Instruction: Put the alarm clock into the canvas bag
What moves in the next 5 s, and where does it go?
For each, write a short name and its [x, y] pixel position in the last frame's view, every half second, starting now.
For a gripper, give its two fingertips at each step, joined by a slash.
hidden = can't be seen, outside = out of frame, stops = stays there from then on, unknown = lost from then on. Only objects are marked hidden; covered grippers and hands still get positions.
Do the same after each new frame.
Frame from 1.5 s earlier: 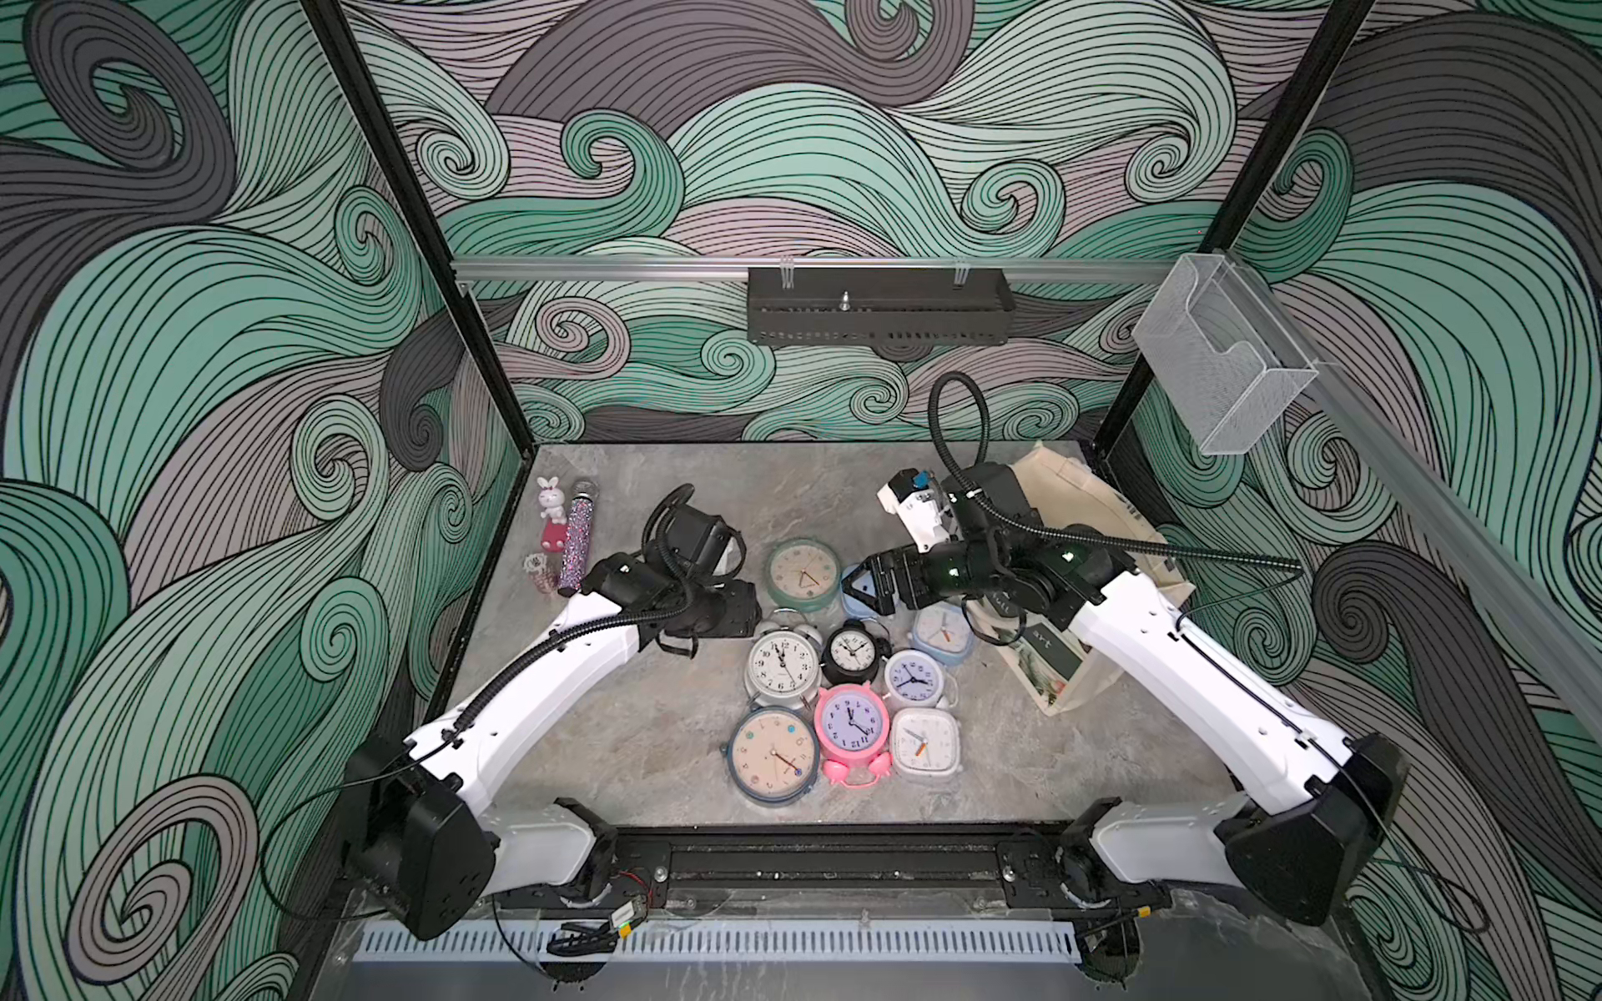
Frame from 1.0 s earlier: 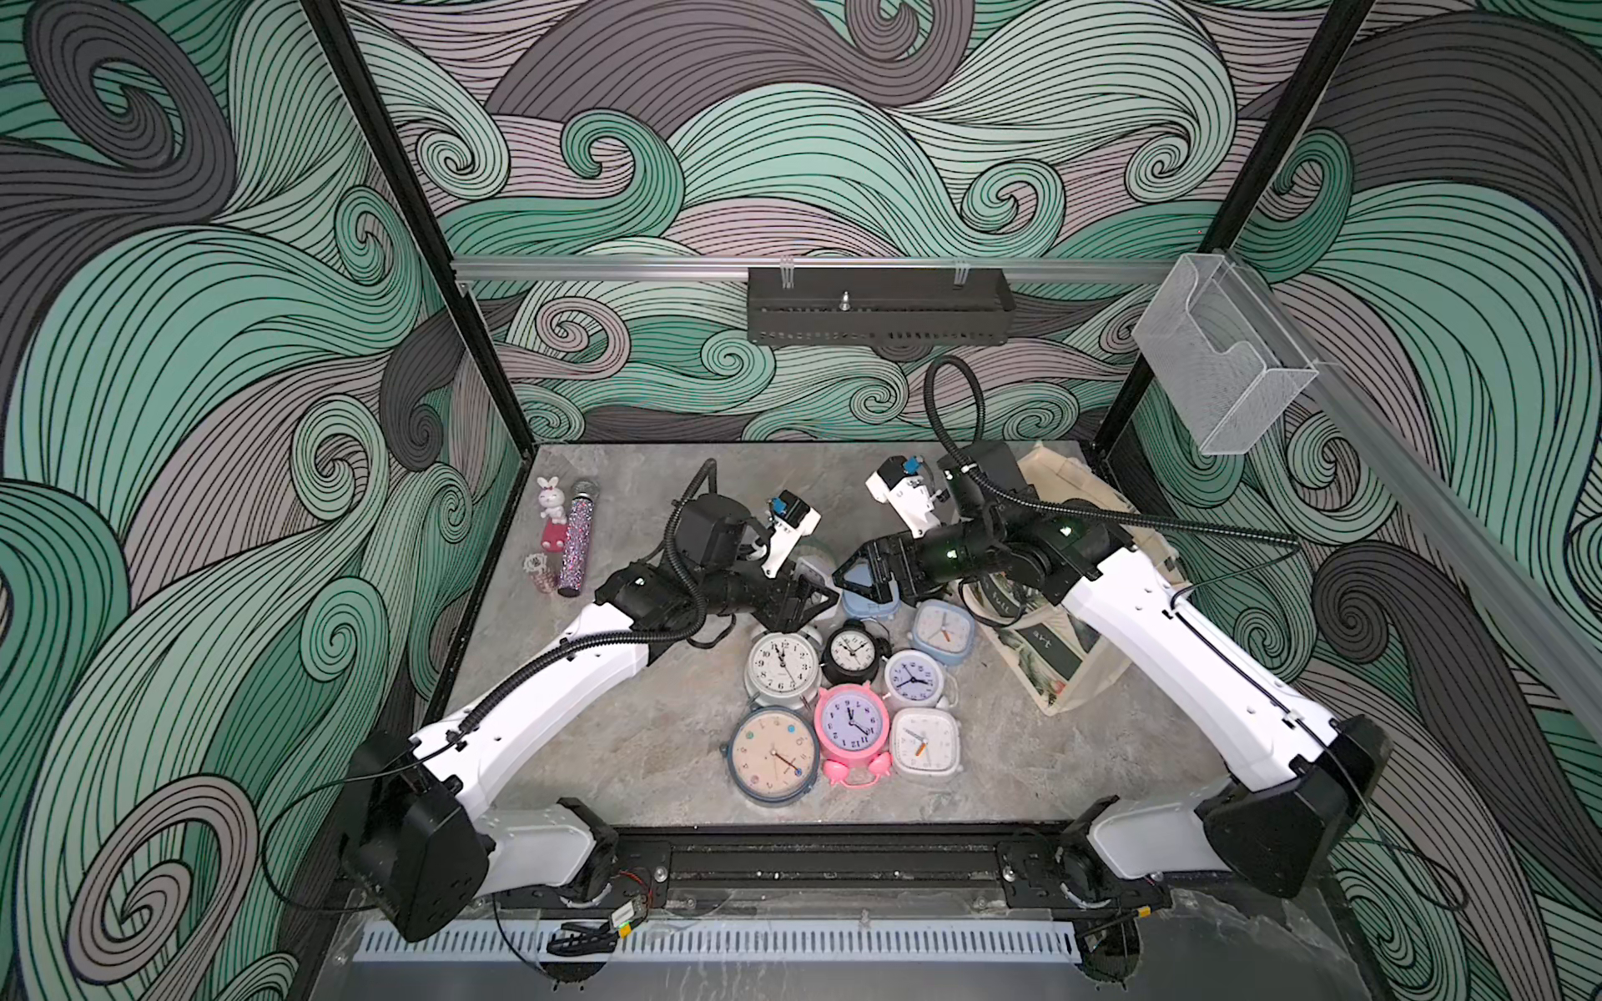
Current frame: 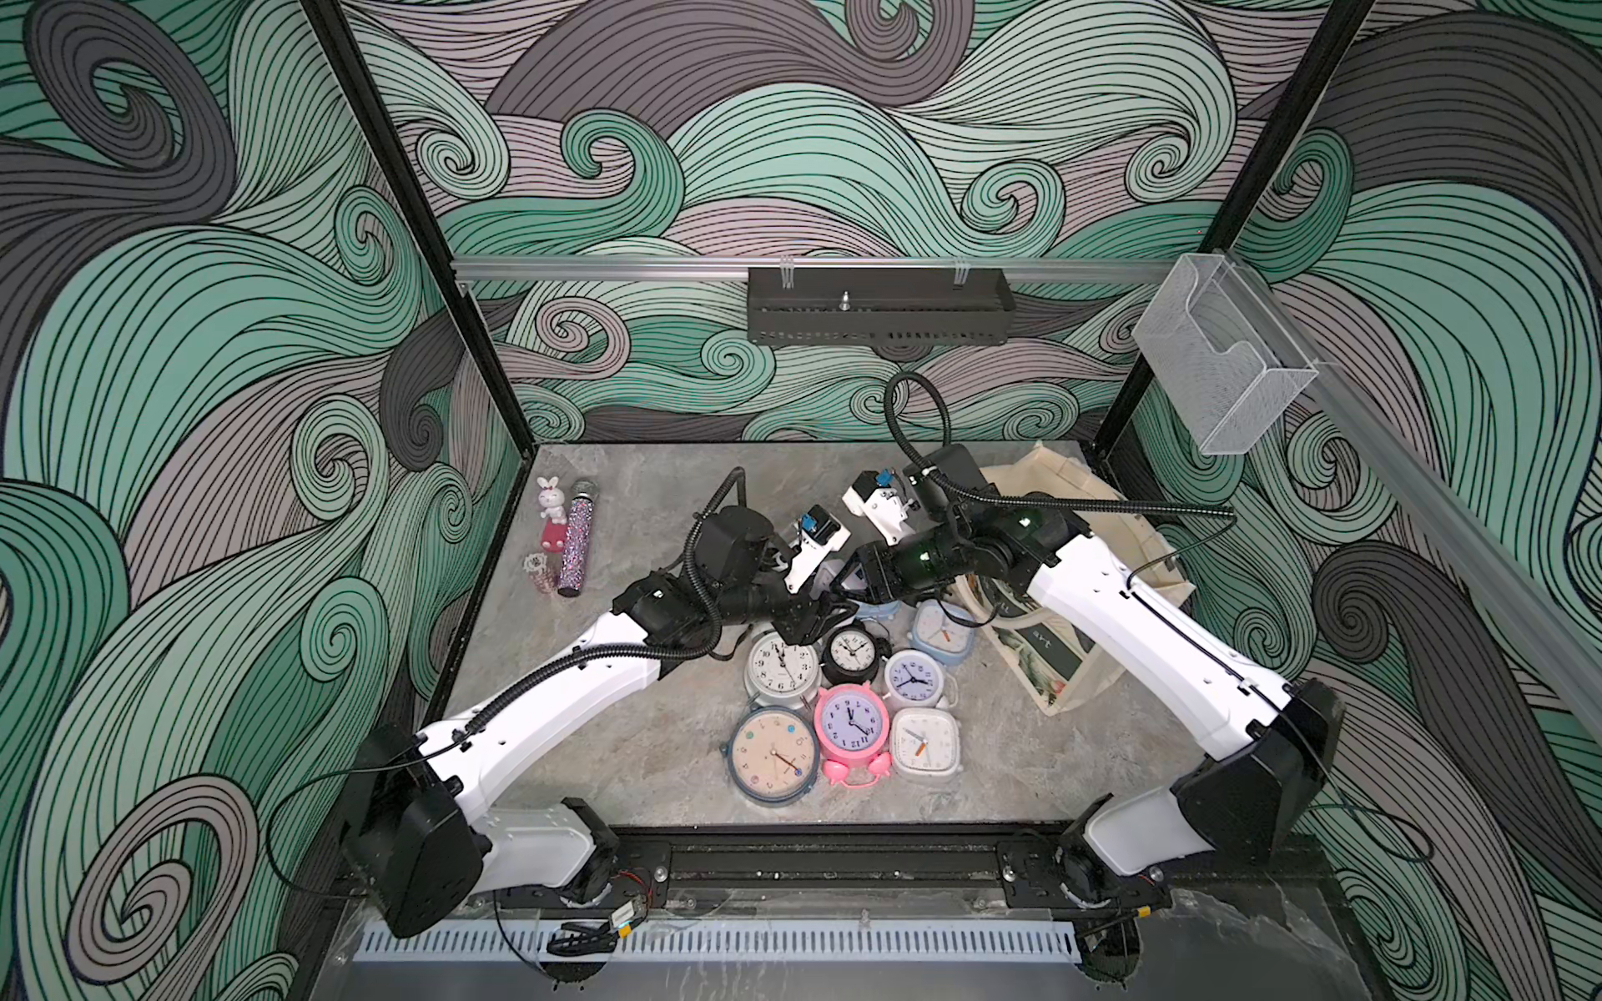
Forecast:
small lavender round clock: [914, 678] [914, 678] [914, 678] [914, 678] [914, 678] [914, 678] [914, 678] [914, 678] [914, 678] [914, 678] [951, 686]
robot's left gripper: [827, 576]/[853, 607] [810, 562]/[857, 607] [751, 582]/[809, 614] [731, 610]/[790, 639] [715, 605]/[777, 632] [709, 614]/[772, 639] [730, 613]/[788, 636] [753, 602]/[786, 614] [754, 603]/[782, 614] [764, 613]/[783, 621] [770, 621]/[775, 623]
robot's right gripper: [833, 590]/[850, 586] [843, 577]/[859, 575] [1056, 490]/[1076, 499] [1104, 553]/[1127, 561] [1086, 577]/[1108, 584] [1060, 566]/[1105, 584] [1041, 541]/[1105, 564] [971, 552]/[1029, 559] [921, 581]/[967, 580] [908, 584]/[952, 582] [905, 582]/[948, 581]

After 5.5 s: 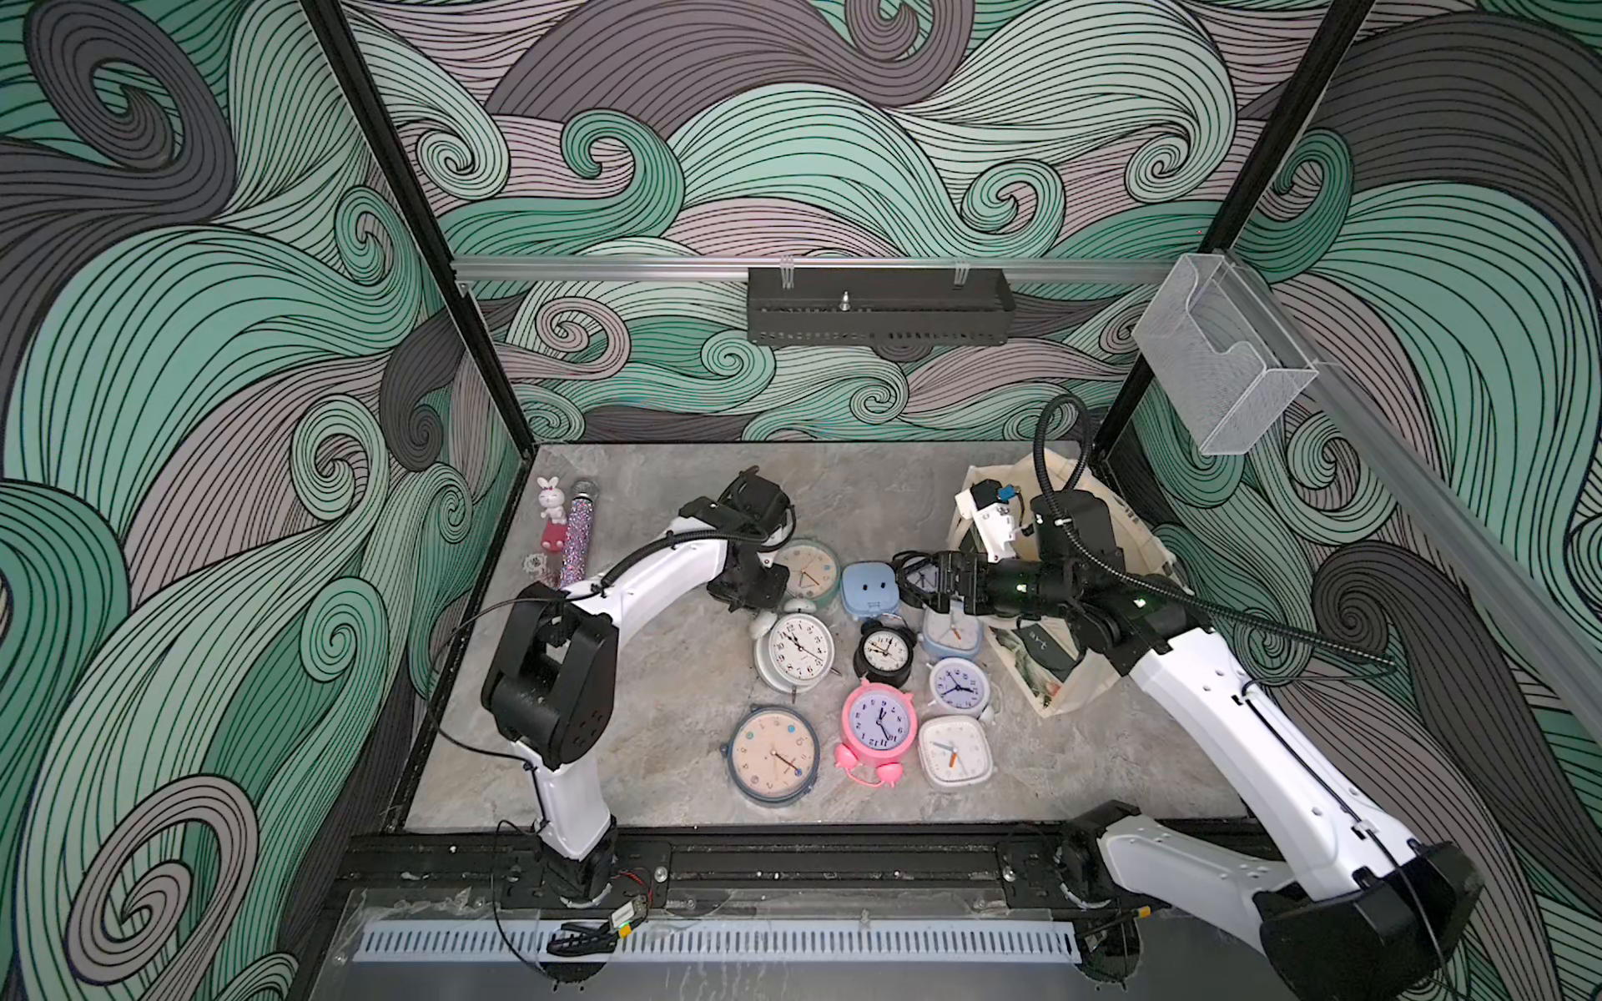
white twin-bell alarm clock: [793, 646] [753, 613] [778, 568] [811, 551] [820, 533] [829, 516] [829, 511] [838, 458] [1001, 465] [1083, 517] [1051, 528]
robot's left gripper: [760, 603]/[763, 604] [755, 578]/[757, 578] [762, 537]/[765, 538] [792, 517]/[794, 518] [803, 474]/[805, 475] [801, 461]/[802, 462] [795, 448]/[810, 453] [731, 419]/[788, 420] [692, 568]/[750, 571] [720, 609]/[776, 627] [716, 614]/[772, 635]
robot's right gripper: [897, 577]/[941, 578] [876, 558]/[912, 554] [839, 566]/[855, 545] [843, 538]/[834, 505] [845, 535]/[835, 510] [844, 515]/[840, 505] [842, 506]/[840, 499] [853, 451]/[855, 448] [975, 414]/[992, 424] [1100, 507]/[1131, 531] [1051, 508]/[1080, 530]

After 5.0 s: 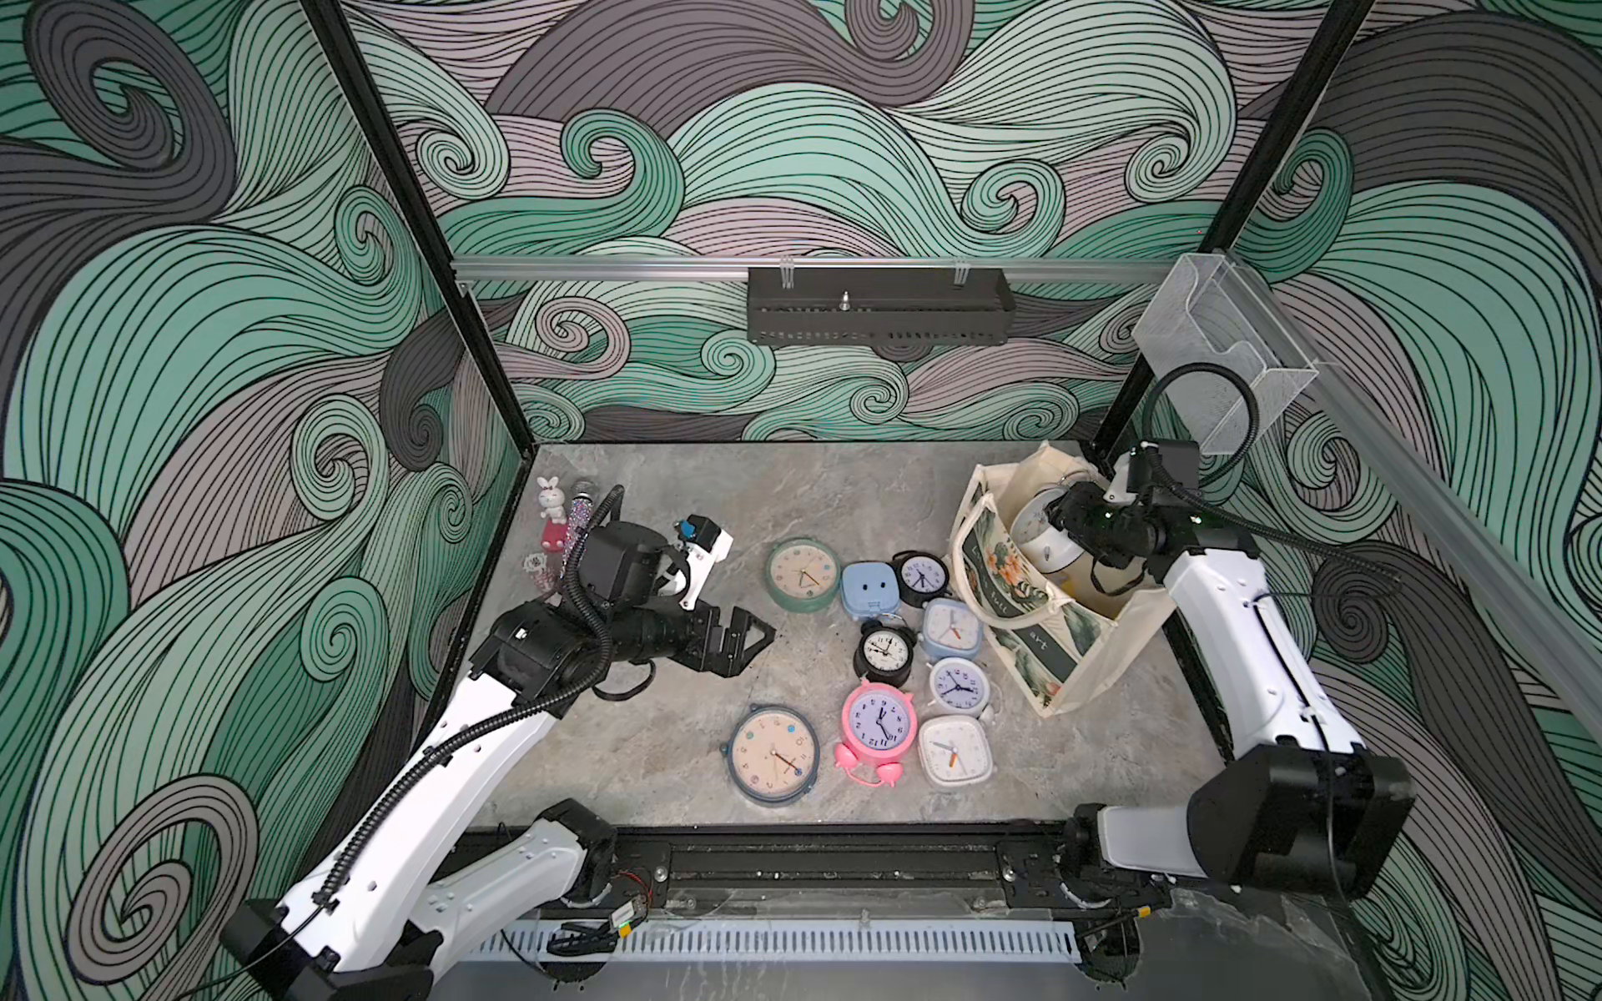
white twin-bell alarm clock: [1051, 528] [1024, 551] [1015, 559] [1014, 563] [1014, 563] [1014, 563] hidden hidden hidden hidden hidden
large blue-rimmed round clock: [773, 753] [773, 753] [773, 753] [773, 753] [773, 753] [777, 751] [798, 725] [816, 663] stops
robot's left gripper: [716, 614]/[772, 635] [712, 611]/[770, 631] [698, 612]/[760, 627] [681, 667]/[746, 663] [698, 774]/[759, 747] [732, 783]/[789, 756] [775, 773]/[829, 747] [819, 699]/[871, 680] [759, 673]/[816, 670] [768, 657]/[823, 653] [778, 680]/[832, 675]
robot's right gripper: [1051, 508]/[1080, 530] [1014, 525]/[1040, 547] [1010, 507]/[1057, 546] [1026, 500]/[1077, 539] [1021, 506]/[1081, 530] [987, 520]/[1045, 534] [960, 535]/[1016, 540] [948, 537]/[1003, 540] [893, 593]/[946, 586] [885, 608]/[937, 603] [883, 607]/[934, 602]

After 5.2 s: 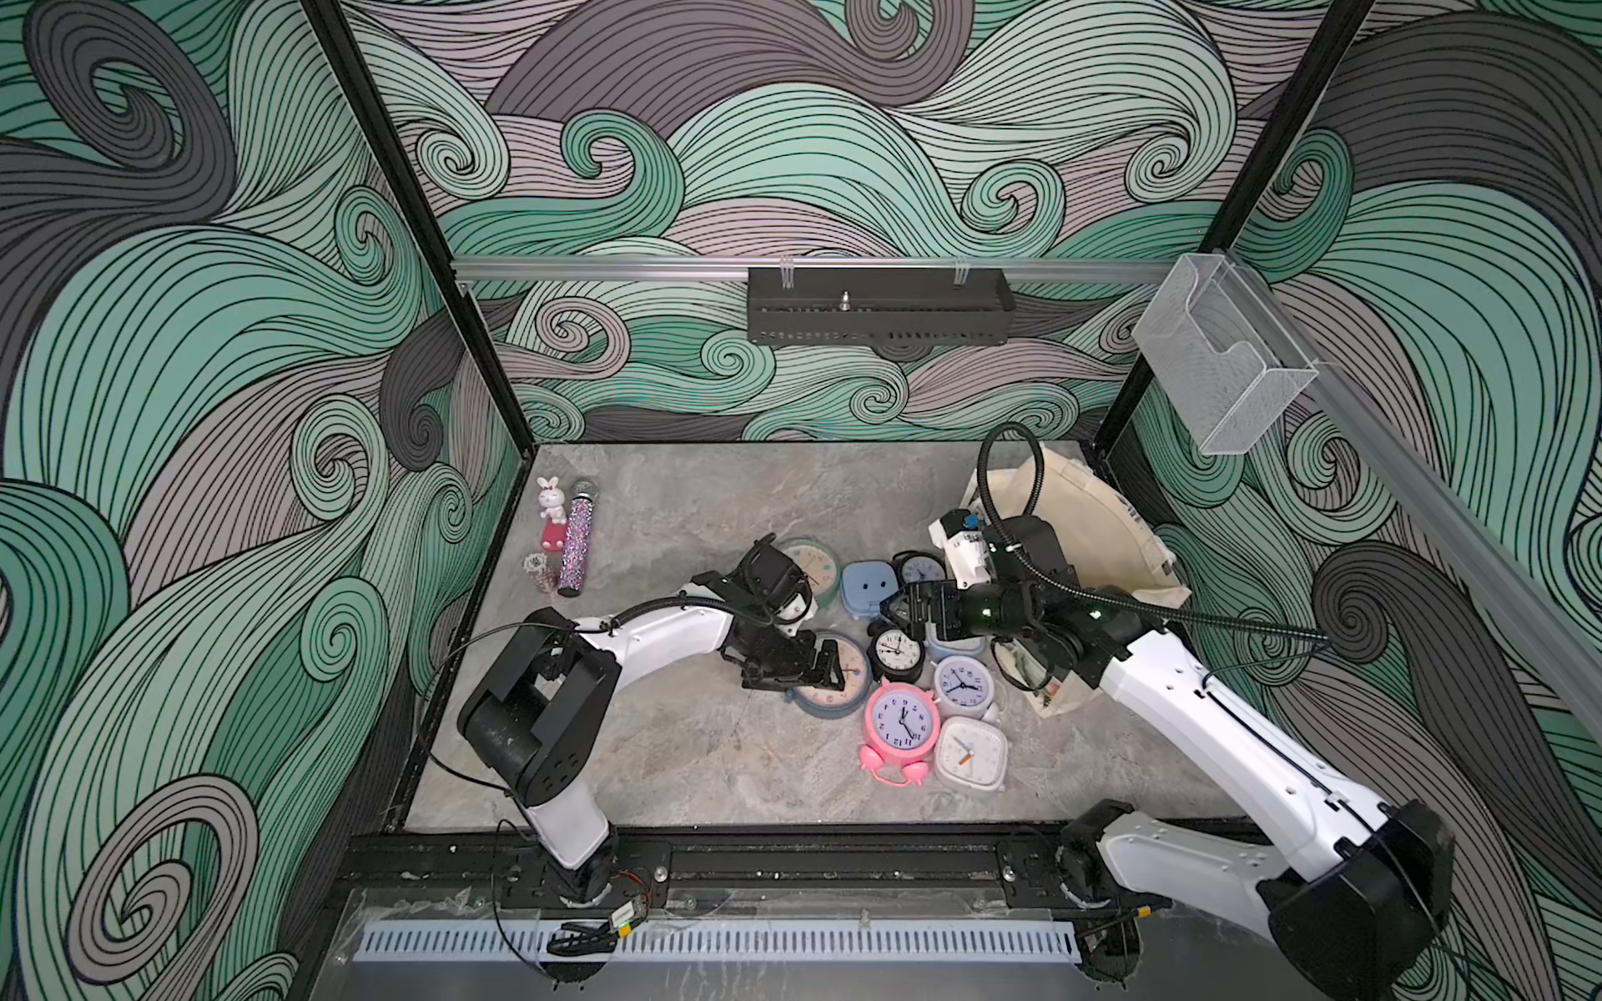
large blue-rimmed round clock: [829, 673] [844, 688] [844, 686] [844, 686] [844, 685] [845, 683] [846, 680] [834, 661] [823, 610] [829, 592] [832, 586]
robot's left gripper: [789, 688]/[843, 688] [813, 720]/[869, 726] [775, 676]/[821, 720] [787, 669]/[810, 730] [799, 661]/[819, 718] [798, 671]/[817, 722] [802, 675]/[820, 719] [778, 672]/[806, 714] [779, 625]/[820, 657] [788, 616]/[830, 644] [795, 614]/[837, 642]
robot's right gripper: [882, 608]/[933, 603] [882, 609]/[933, 605] [886, 613]/[935, 608] [892, 649]/[935, 647] [889, 659]/[930, 655] [886, 660]/[927, 657] [888, 659]/[928, 655] [895, 634]/[938, 632] [872, 603]/[915, 610] [845, 589]/[882, 601] [837, 586]/[859, 594]

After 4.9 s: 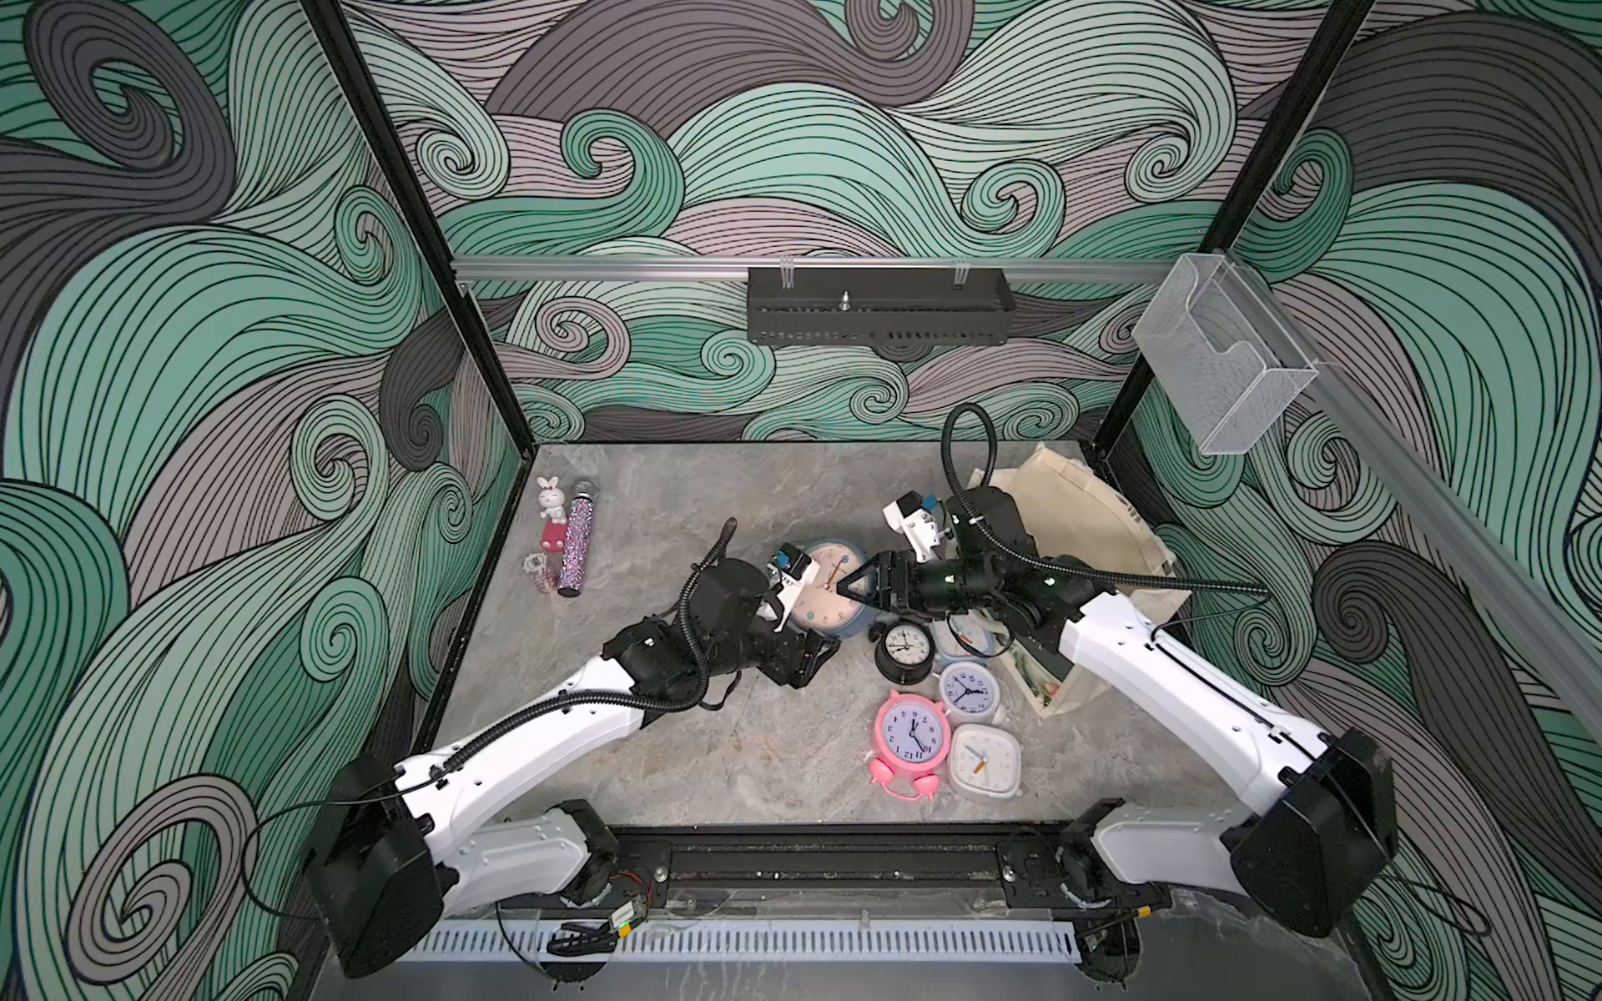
large blue-rimmed round clock: [831, 588] [834, 581] [943, 488] [1045, 505] [1027, 530] [1021, 541] [1019, 541] hidden hidden hidden hidden
green-rimmed round clock: [801, 573] [801, 573] [801, 573] [801, 573] [801, 573] [801, 573] [801, 573] [801, 573] [801, 575] [801, 596] [813, 626]
robot's left gripper: [793, 616]/[835, 644] [796, 610]/[840, 639] [763, 587]/[821, 622] [737, 612]/[797, 642] [732, 614]/[793, 644] [729, 612]/[791, 638] [733, 569]/[794, 576] [740, 537]/[781, 534] [746, 541]/[785, 540] [738, 569]/[776, 570] [733, 624]/[774, 628]
robot's right gripper: [838, 589]/[863, 598] [839, 583]/[854, 589] [977, 477]/[993, 488] [1049, 506]/[1070, 522] [1021, 519]/[1041, 533] [1016, 528]/[1056, 554] [1016, 510]/[1073, 539] [971, 533]/[1035, 541] [932, 551]/[992, 549] [923, 555]/[982, 552] [915, 562]/[971, 558]

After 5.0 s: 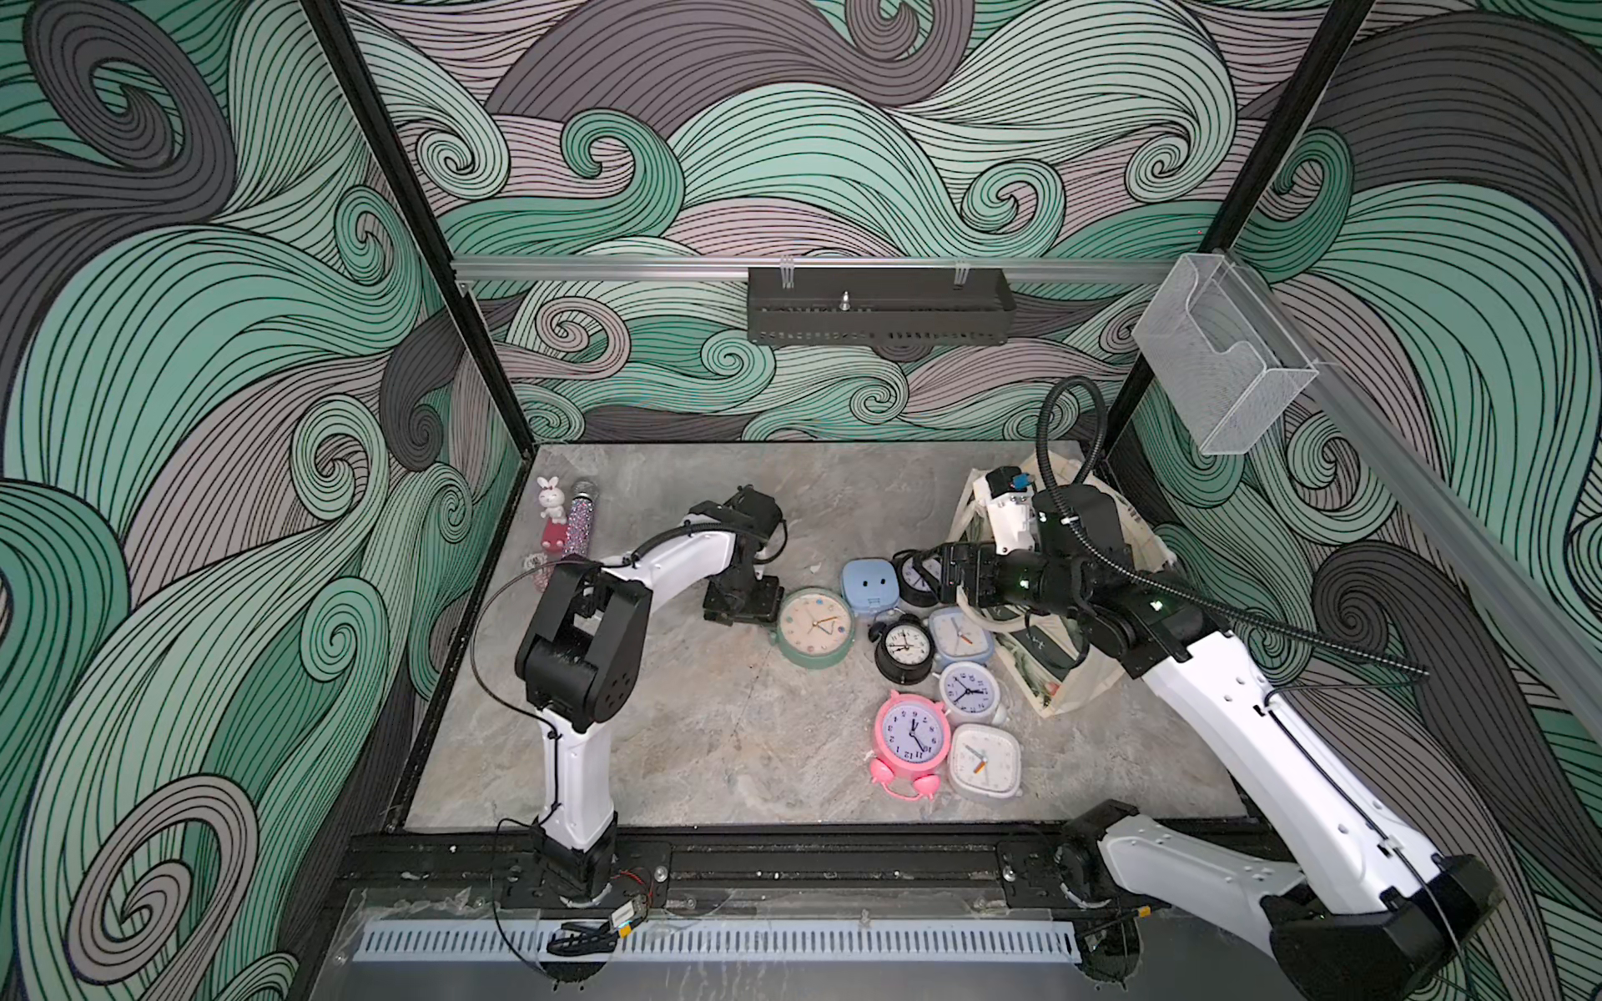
green-rimmed round clock: [813, 626] [826, 636] [826, 636] [827, 635] [829, 632] [832, 624] [833, 618] [831, 618] [817, 592] [812, 577] [810, 567]
robot's left gripper: [733, 624]/[774, 628] [764, 669]/[807, 680] [772, 652]/[802, 668] [775, 647]/[790, 661] [779, 648]/[792, 662] [788, 646]/[799, 658] [794, 643]/[802, 650] [794, 653]/[799, 657] [785, 637]/[791, 640] [784, 612]/[791, 615] [788, 612]/[795, 615]
robot's right gripper: [915, 562]/[971, 558] [908, 571]/[963, 566] [905, 576]/[959, 571] [901, 582]/[953, 576] [884, 613]/[930, 610] [880, 614]/[925, 610] [879, 615]/[924, 612] [880, 614]/[925, 611] [880, 609]/[927, 608] [849, 565]/[892, 577] [819, 558]/[856, 574]

